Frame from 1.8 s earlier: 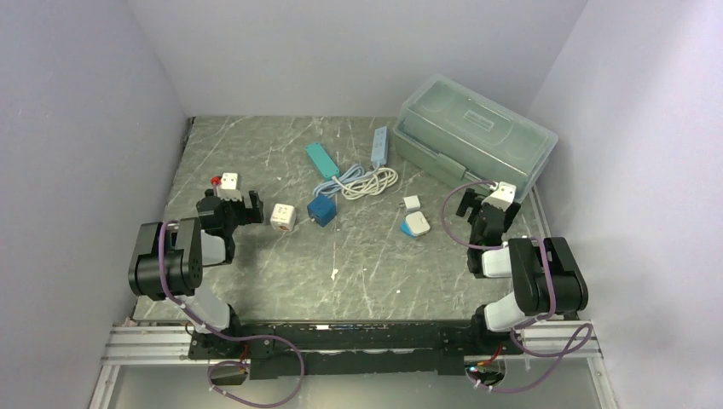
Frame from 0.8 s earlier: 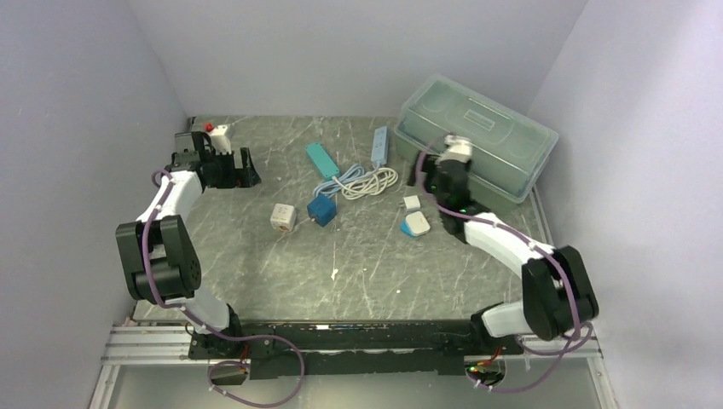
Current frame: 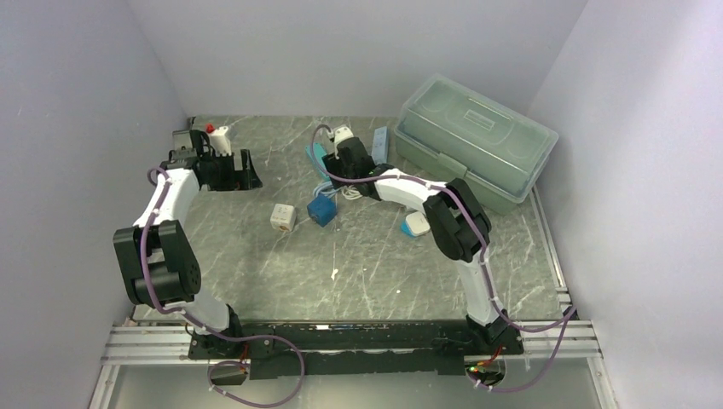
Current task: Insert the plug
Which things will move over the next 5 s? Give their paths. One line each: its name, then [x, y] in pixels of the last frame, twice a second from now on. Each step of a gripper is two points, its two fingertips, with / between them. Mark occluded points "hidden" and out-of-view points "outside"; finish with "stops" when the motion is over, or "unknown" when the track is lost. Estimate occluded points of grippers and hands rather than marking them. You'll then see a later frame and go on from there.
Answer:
teal power strip: [323, 160] [323, 160] [323, 160] [318, 154] [313, 160] [309, 176] [315, 179] [321, 178] [300, 243] [304, 276] [287, 274]
light blue power strip: [380, 147] [380, 147] [380, 147] hidden hidden [378, 173] stops
robot's left gripper: [236, 185]/[261, 184] [235, 183]/[260, 182] [234, 181]/[260, 181] [237, 161]/[262, 168] [278, 156]/[290, 192] [306, 168]/[307, 203] [317, 174]/[316, 185] [324, 166]/[325, 179] [308, 238]/[308, 250] [314, 275]/[314, 284] [296, 271]/[295, 279]
robot's right gripper: [334, 177]/[352, 168] [333, 179]/[341, 175] [335, 178]/[335, 178] [334, 161]/[334, 161] [334, 176]/[335, 176] [336, 186]/[337, 185] [341, 186]/[344, 183] [364, 175]/[388, 161] [377, 175]/[404, 166] [377, 180]/[403, 172] [347, 220]/[373, 209]

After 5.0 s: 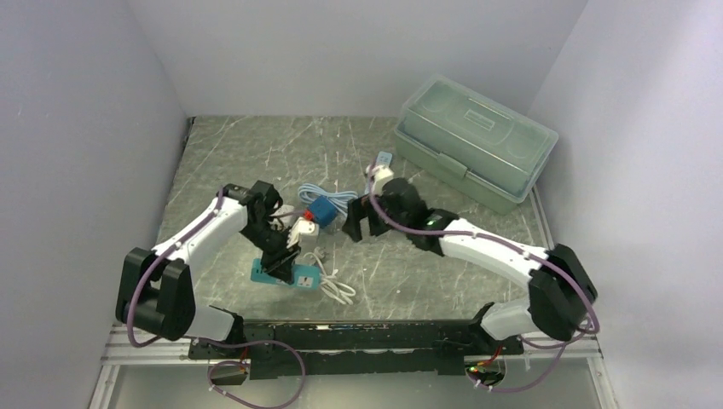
teal power strip: [286, 273] [286, 253] [274, 272] [272, 278] [281, 281] [289, 282] [287, 289] [287, 288] [290, 282] [293, 266] [296, 266]
robot's left gripper: [294, 274]/[293, 282] [296, 252]/[295, 262] [285, 268]/[283, 280] [283, 274]/[281, 285] [289, 280]/[288, 288] [296, 276]/[298, 289] [289, 241]/[297, 265] [267, 226]/[278, 254] [264, 237]/[270, 272] [272, 244]/[267, 280] [282, 246]/[270, 277]
robot's right gripper: [343, 227]/[370, 215] [336, 259]/[362, 244] [314, 253]/[337, 240] [315, 262]/[322, 258] [355, 265]/[369, 260] [348, 258]/[376, 248] [335, 259]/[361, 242] [304, 300]/[317, 273] [302, 294]/[307, 284] [306, 276]/[311, 270] [311, 272]/[316, 269]

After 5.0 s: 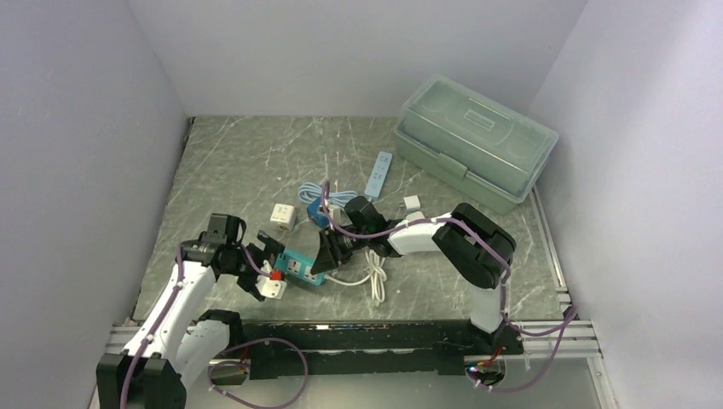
teal power strip: [296, 266] [291, 268] [287, 270] [284, 268] [283, 271] [287, 275] [275, 279] [269, 280] stops
robot's left gripper: [282, 245]/[270, 276] [284, 247]/[277, 266] [280, 258]/[274, 275] [280, 261]/[275, 278] [280, 253]/[274, 279] [267, 234]/[268, 267] [246, 212]/[259, 240] [243, 211]/[260, 236] stops
robot's right gripper: [311, 272]/[316, 269] [306, 267]/[310, 265] [306, 262]/[321, 249] [300, 281]/[312, 253] [298, 277]/[304, 259] [300, 285]/[306, 269] [276, 293]/[283, 271] [276, 282]/[292, 252] [346, 281]/[372, 263] [328, 277]/[354, 260] [353, 199]/[384, 194]

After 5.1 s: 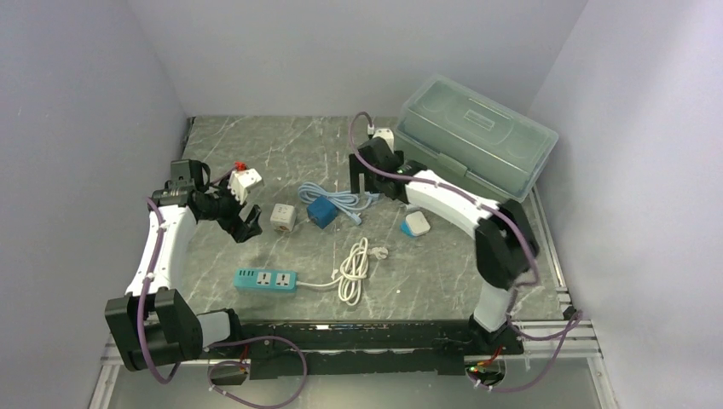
light blue power strip: [378, 174] [378, 174] [376, 175] [387, 139] [424, 136] [439, 180] [426, 227] [413, 274] stops
robot's left gripper: [244, 207]/[261, 230] [243, 200]/[261, 224] [243, 198]/[261, 221] [241, 195]/[260, 218] [240, 194]/[260, 218] [240, 197]/[259, 222] [239, 199]/[257, 226] [239, 198]/[257, 224] [239, 196]/[257, 223] [241, 192]/[258, 219] [243, 190]/[260, 216]
robot's right gripper: [358, 184]/[388, 182] [367, 176]/[391, 176] [370, 176]/[382, 176] [368, 137]/[382, 135] [424, 137]/[442, 130] [454, 211]/[465, 198] [424, 260]/[425, 244] [416, 289]/[412, 274] [413, 297]/[412, 265] [413, 220]/[445, 208] [464, 236]/[494, 251]

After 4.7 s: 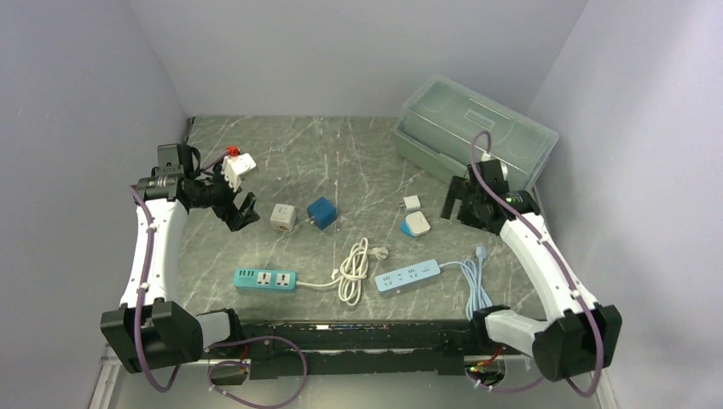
white cube plug adapter: [284, 217] [284, 217] [284, 217] [284, 217] [284, 217] [284, 217] [284, 217] [290, 218] [299, 220] [312, 214] [326, 205]
blue cube plug adapter: [322, 211] [322, 211] [322, 211] [322, 211] [322, 211] [322, 211] [322, 211] [326, 215] [331, 221] stops
robot's left gripper: [242, 190]/[259, 216] [243, 190]/[260, 216] [243, 189]/[260, 216] [243, 190]/[259, 216] [246, 198]/[260, 224] [250, 235]/[254, 266] [249, 234]/[251, 266] [248, 236]/[249, 270] [255, 269]/[250, 301] [265, 269]/[262, 286] [278, 235]/[279, 268]
robot's right gripper: [447, 214]/[481, 225] [466, 241]/[493, 256] [477, 253]/[480, 255] [469, 222]/[471, 222] [444, 194]/[473, 197] [328, 196]/[357, 184] [276, 206]/[303, 191] [273, 219]/[299, 206] [286, 223]/[307, 209] [308, 203]/[330, 191] [320, 205]/[337, 192]

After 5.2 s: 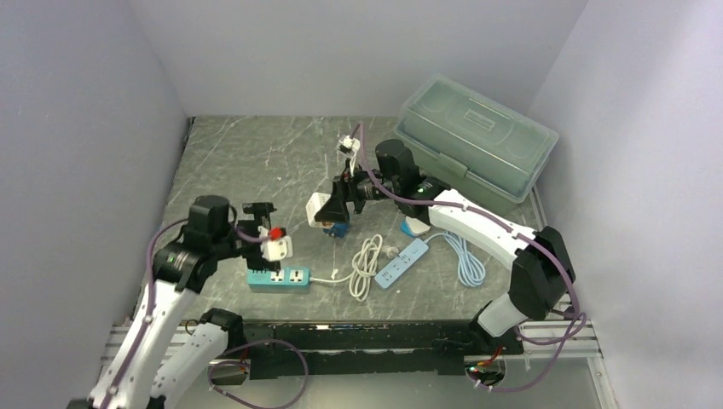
white cube plug adapter: [321, 210] [313, 218] [305, 227] [299, 228] [295, 218] [291, 208] [288, 203] [315, 208] [346, 234] [362, 241] [372, 240]
robot's left gripper: [277, 210]/[281, 248] [288, 200]/[288, 234] [295, 225]/[290, 248] [294, 222]/[291, 243] [284, 202]/[286, 225] [280, 199]/[284, 222] [281, 194]/[286, 217] [280, 195]/[288, 232] [277, 253]/[274, 287] [278, 261]/[274, 290] [280, 265]/[280, 281]
robot's right gripper: [316, 216]/[326, 201] [300, 237]/[302, 218] [289, 247]/[291, 228] [295, 235]/[306, 212] [291, 215]/[319, 200] [277, 210]/[306, 199] [270, 211]/[291, 203] [305, 210]/[324, 205] [340, 237]/[360, 232] [355, 251]/[374, 246] [368, 241]/[387, 238]

